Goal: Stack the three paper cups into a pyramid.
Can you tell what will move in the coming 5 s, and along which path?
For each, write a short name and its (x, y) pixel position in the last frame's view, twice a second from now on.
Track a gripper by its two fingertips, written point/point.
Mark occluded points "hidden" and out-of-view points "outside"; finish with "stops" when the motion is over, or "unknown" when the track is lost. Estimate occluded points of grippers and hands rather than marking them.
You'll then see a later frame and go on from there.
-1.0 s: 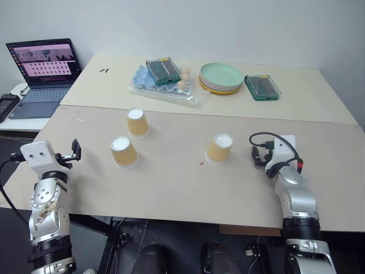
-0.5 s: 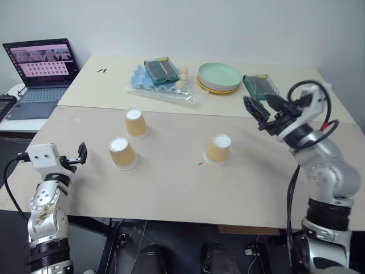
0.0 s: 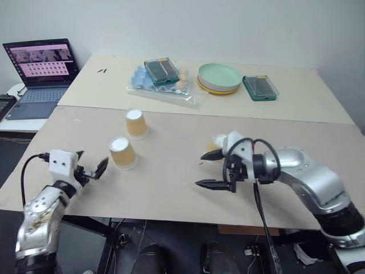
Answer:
tan paper cup: (124, 152) (127, 152) (131, 153) (162, 159) (181, 163) stops
tan paper cup: (137, 123) (140, 123) (140, 123) (140, 123) (142, 122) (142, 122) (142, 122) (142, 122) (145, 123) (154, 146) (155, 158)
left gripper: (108, 157)/(84, 151) (129, 158)/(112, 140) (144, 153)/(128, 141) (175, 161)/(161, 148) (192, 166)/(178, 148) (174, 152)/(158, 137) (156, 138)/(137, 126) (153, 122)/(135, 112) (155, 119)/(139, 112) (165, 147)/(151, 134) (167, 162)/(153, 144)
right gripper: (195, 183)/(200, 158) (194, 173)/(202, 150) (196, 169)/(205, 146) (198, 165)/(208, 144) (199, 163)/(210, 141) (202, 160)/(214, 139) (206, 157)/(218, 137) (207, 156)/(220, 136) (207, 158)/(220, 138) stops

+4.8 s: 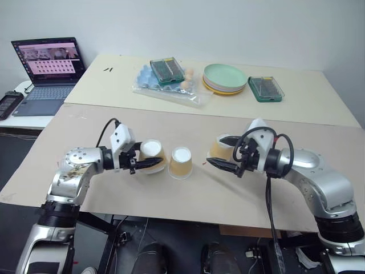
tan paper cup: (152, 156) (160, 161) (159, 161) stops
tan paper cup: (222, 150) (222, 150) (222, 150) (221, 150) (221, 150) (216, 135) (196, 129) (177, 136) (176, 139) stops
left gripper: (164, 159)/(149, 144) (173, 167)/(159, 144) (161, 157)/(151, 132) (158, 152)/(149, 125) (161, 150)/(151, 123) (160, 149)/(148, 122) (160, 149)/(149, 122) (160, 150)/(149, 123) (160, 150)/(149, 124) (158, 148)/(146, 122) (157, 147)/(145, 121)
right gripper: (206, 159)/(220, 140) (208, 158)/(222, 139) (231, 163)/(245, 146) (228, 157)/(243, 142) (208, 144)/(222, 131) (204, 128)/(216, 116) (182, 125)/(190, 109) (161, 134)/(165, 116) (163, 130)/(169, 108) (171, 107)/(178, 84) (174, 96)/(181, 73)

